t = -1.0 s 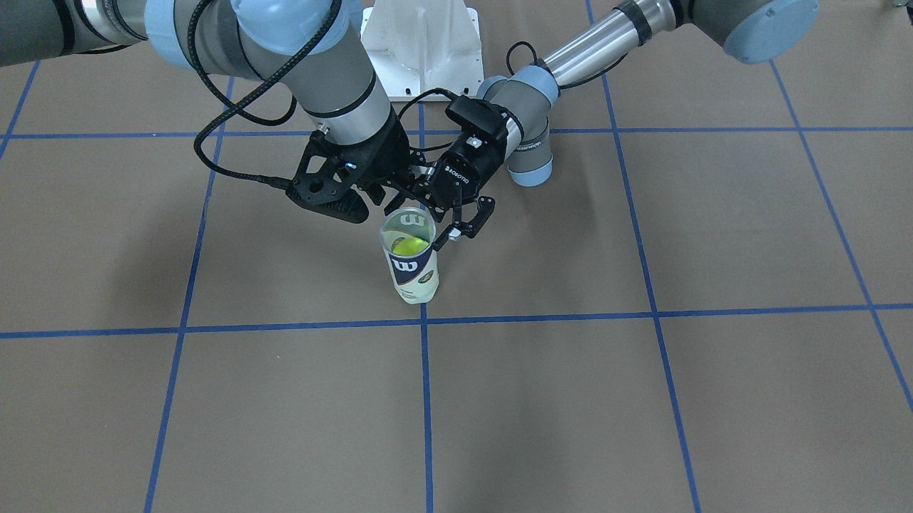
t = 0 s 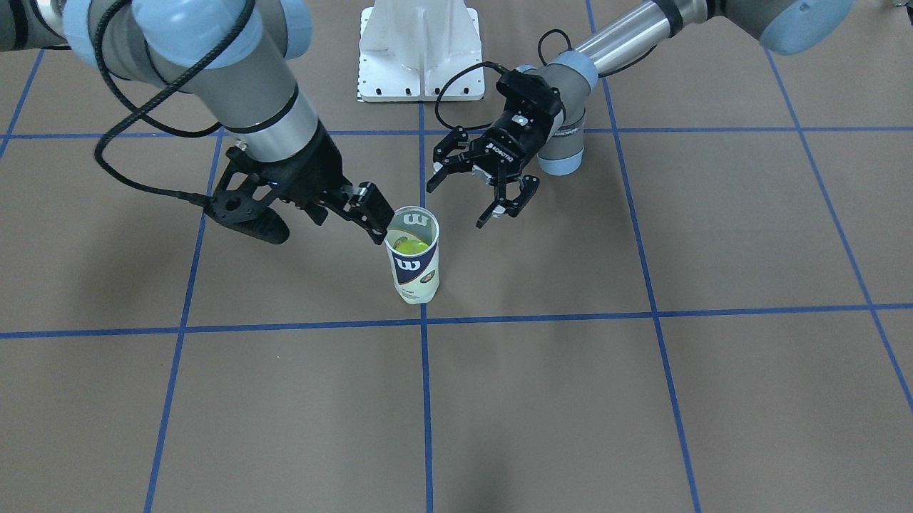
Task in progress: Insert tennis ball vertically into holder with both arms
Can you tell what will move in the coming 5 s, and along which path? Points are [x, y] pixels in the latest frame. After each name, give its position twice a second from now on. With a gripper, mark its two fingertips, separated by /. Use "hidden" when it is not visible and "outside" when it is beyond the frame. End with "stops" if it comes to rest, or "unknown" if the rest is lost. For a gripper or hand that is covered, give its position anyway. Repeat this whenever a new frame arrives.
robot's left gripper: [477, 224]/[431, 191] [575, 233]/[521, 208] [727, 302]/[664, 292] [831, 376]/[760, 375] [900, 397]/[824, 396] outside/[854, 347] [909, 284]/[861, 285] outside/[905, 246] outside outside outside
robot's right gripper: [379, 240]/[324, 223] [279, 269]/[222, 254] [195, 289]/[135, 278] [137, 298]/[73, 291] [103, 296]/[37, 291] [63, 291]/outside outside outside outside stops

